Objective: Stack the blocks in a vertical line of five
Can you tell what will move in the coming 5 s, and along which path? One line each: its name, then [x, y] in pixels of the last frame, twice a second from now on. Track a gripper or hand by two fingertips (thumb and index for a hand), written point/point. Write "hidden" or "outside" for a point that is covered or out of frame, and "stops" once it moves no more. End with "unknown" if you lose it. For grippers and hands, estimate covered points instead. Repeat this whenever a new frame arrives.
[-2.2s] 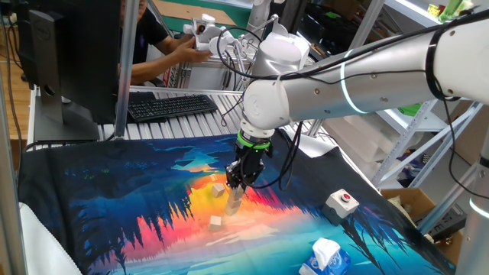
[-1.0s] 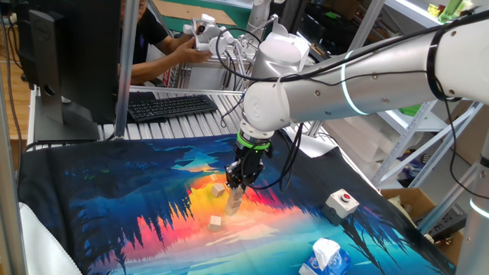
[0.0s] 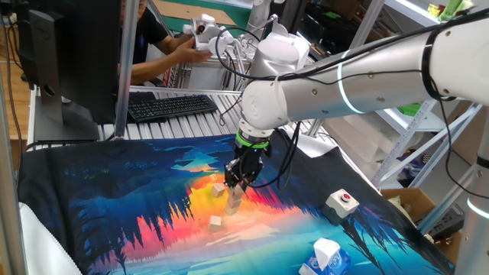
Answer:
tan wooden block: [218, 189] [218, 189] [218, 189] [218, 189] [218, 189] [218, 189] [218, 189] [218, 189] [218, 189] [222, 184] [226, 178]
hand on the left: [195, 38]/[211, 53] [194, 38]/[210, 53] [191, 36]/[207, 51] [188, 36]/[204, 51] [186, 37]/[202, 52] [186, 40]/[202, 53] [185, 41]/[201, 55] [185, 42]/[201, 55] [185, 43]/[202, 56] [187, 38]/[203, 52] [189, 34]/[206, 48]
gripper: [232, 192]/[243, 189] [228, 189]/[239, 187] [221, 184]/[232, 181] [216, 179]/[226, 177] [214, 182]/[225, 179] [214, 183]/[224, 180] [213, 187]/[223, 183] [212, 188]/[222, 184] [214, 187]/[220, 185] [217, 181]/[224, 179] [223, 175]/[230, 173]

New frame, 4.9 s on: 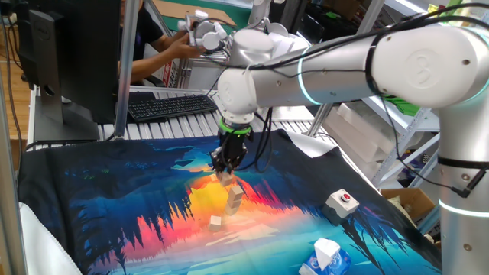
tan wooden block: [225, 179] [231, 175] [235, 177] [237, 179] [238, 181] [238, 183] stops
gripper: [222, 176]/[229, 174] [227, 173]/[234, 171] [231, 175]/[238, 174] [233, 179]/[241, 177] [233, 180]/[240, 178] [233, 182]/[241, 180] stops

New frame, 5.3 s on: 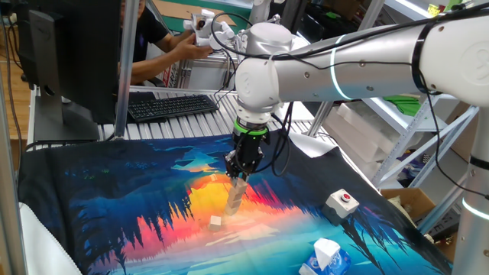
hand on the left: [196, 34]/[213, 50] [196, 34]/[213, 50] [195, 33]/[213, 49] [193, 30]/[211, 46] [190, 30]/[209, 46] [188, 34]/[207, 49] [187, 40]/[206, 56] [187, 45]/[205, 61] [186, 47]/[203, 63] stops
hand on the right: [190, 31]/[200, 24] [190, 31]/[200, 24] [190, 30]/[200, 24] [188, 28]/[198, 21] [185, 28]/[195, 21] [182, 32]/[192, 25] [182, 38]/[192, 31] [181, 41]/[192, 34] [180, 43]/[191, 36] stops
gripper: [235, 184]/[242, 182] [234, 184]/[244, 181] [230, 182]/[247, 178] [228, 182]/[241, 178] [224, 186]/[236, 183] [222, 196]/[234, 194] [221, 206]/[234, 205] [219, 213]/[232, 213] [215, 215]/[228, 217] [212, 217]/[228, 220] [212, 219]/[226, 221]

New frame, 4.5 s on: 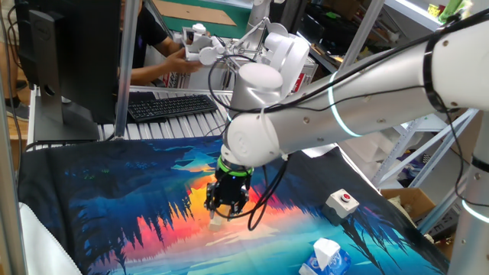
pale wooden block: [215, 223] [215, 223] [216, 223] [216, 223] [216, 223] [217, 222] [223, 214] [229, 206] [234, 198] [239, 189] [243, 181]
hand on the left: [185, 49]/[202, 64] [184, 50]/[201, 65] [183, 50]/[201, 66] [183, 51]/[201, 66] [183, 51]/[201, 66] [184, 50]/[201, 66] [186, 45]/[204, 60] [189, 39]/[207, 55] [192, 34]/[210, 50] [194, 30]/[213, 46] [196, 27]/[215, 42]
hand on the right: [180, 44]/[189, 37] [179, 45]/[189, 39] [178, 46]/[189, 40] [178, 46]/[189, 40] [178, 46]/[189, 40] [179, 46]/[189, 39] [181, 42]/[192, 34] [184, 37]/[195, 29] [187, 32]/[197, 24] [189, 28]/[199, 20] [190, 25]/[201, 17]
gripper: [214, 217]/[227, 219] [210, 217]/[229, 220] [212, 219]/[225, 221] [211, 220]/[224, 222] [210, 221]/[223, 223] [213, 221]/[222, 222] [218, 214]/[227, 215] [225, 206]/[234, 206] [231, 199]/[240, 199] [236, 191]/[244, 189] [239, 182]/[247, 180]

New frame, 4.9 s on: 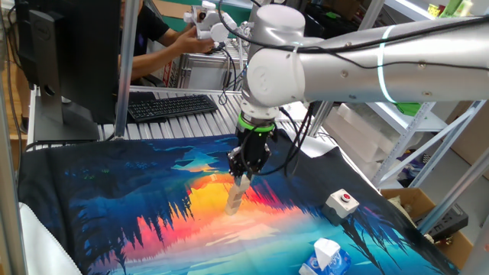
pale wooden block: [243, 182] [244, 178] [245, 174] [245, 172] [245, 173] [244, 175] stops
gripper: [239, 184]/[247, 182] [242, 177]/[249, 174] [244, 173]/[251, 170] [242, 173]/[249, 170] [241, 173]/[249, 171] [241, 174]/[248, 172] [241, 177]/[248, 175] stops

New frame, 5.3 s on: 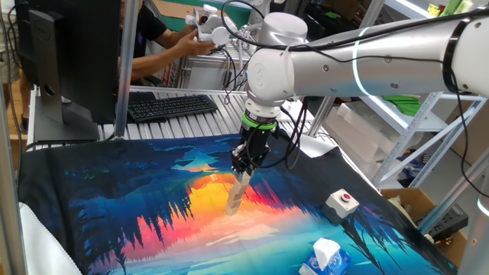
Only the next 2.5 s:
hand on the left: [197, 30]/[215, 45] [197, 30]/[215, 45] [197, 30]/[215, 45] [197, 30]/[215, 45] [194, 43]/[211, 55] [189, 92]/[199, 89]

